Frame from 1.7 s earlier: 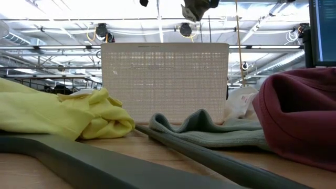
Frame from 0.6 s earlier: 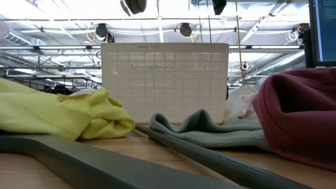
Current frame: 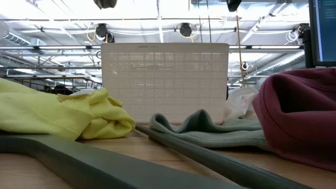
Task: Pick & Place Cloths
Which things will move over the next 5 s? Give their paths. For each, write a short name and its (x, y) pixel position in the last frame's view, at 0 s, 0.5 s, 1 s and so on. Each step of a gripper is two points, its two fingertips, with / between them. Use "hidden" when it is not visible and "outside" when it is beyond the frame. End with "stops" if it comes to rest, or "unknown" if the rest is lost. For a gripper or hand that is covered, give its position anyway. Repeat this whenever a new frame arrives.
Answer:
grey cloth: (106, 1) (90, 1) (85, 5) (66, 30) (60, 49) (63, 63) (68, 76) (69, 88) (68, 95) stops
robot's left gripper: outside outside outside (62, 28)/(62, 28) (53, 43)/(53, 43) (62, 59)/(62, 59) (67, 73)/(67, 73) (62, 82)/(62, 82) (55, 98)/(56, 98) (53, 97)/(60, 98) (49, 91)/(65, 90)

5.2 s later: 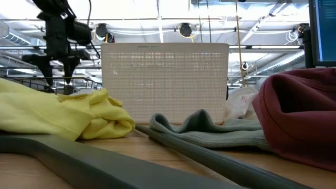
robot's left gripper: (50, 85)/(66, 83) (67, 63)/(80, 56) (100, 11)/outside outside outside outside outside outside stops
robot's right gripper: outside outside outside outside outside (320, 22)/(310, 33) outside/(333, 66) outside outside outside outside

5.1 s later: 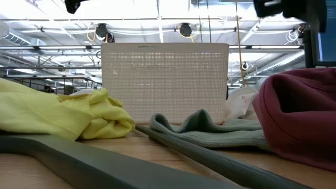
maroon cloth: (302, 117) (304, 120) (314, 108) (269, 54) (234, 11) hidden (215, 1) hidden hidden hidden hidden
robot's left gripper: outside outside outside outside outside (112, 5)/outside outside outside outside outside outside
robot's right gripper: outside/(323, 33) outside/(332, 124) outside (302, 30)/(302, 30) outside outside outside outside outside outside outside

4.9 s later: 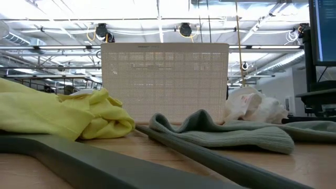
maroon cloth: hidden hidden hidden (157, 3) (163, 2) (154, 2) (121, 5) (83, 14) (76, 18) (76, 21) (81, 35)
robot's left gripper: outside outside outside outside outside outside outside outside outside (83, 1)/(83, 1) (88, 15)/(88, 15)

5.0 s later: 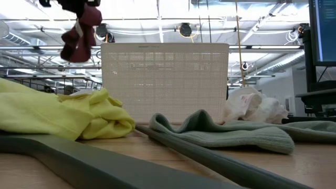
maroon cloth: (81, 35) (80, 55) (72, 70) (72, 84) (71, 89) stops
robot's left gripper: (88, 15)/(88, 15) (88, 38)/(88, 38) (83, 55)/(83, 55) (84, 77)/(84, 77) (76, 88)/(78, 88) (71, 88)/(82, 88) (68, 73)/(81, 72) (84, 47)/(90, 43) (95, 17)/(95, 17) outside outside
robot's right gripper: outside outside outside outside outside outside outside outside (260, 19)/(260, 19) (294, 23)/(293, 25) (319, 52)/(316, 57)

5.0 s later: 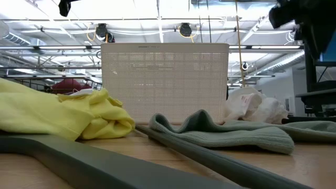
black cloth: (312, 122) (312, 122) (313, 122) (312, 122) (310, 122) (298, 104) (281, 12) hidden hidden hidden hidden
robot's left gripper: outside outside (96, 1)/outside (96, 1)/outside (96, 1)/outside outside outside outside outside outside outside
robot's right gripper: (319, 52)/(316, 57) (329, 88)/(325, 91) (327, 112)/(329, 112) outside outside (284, 94)/(284, 94) outside outside outside outside outside

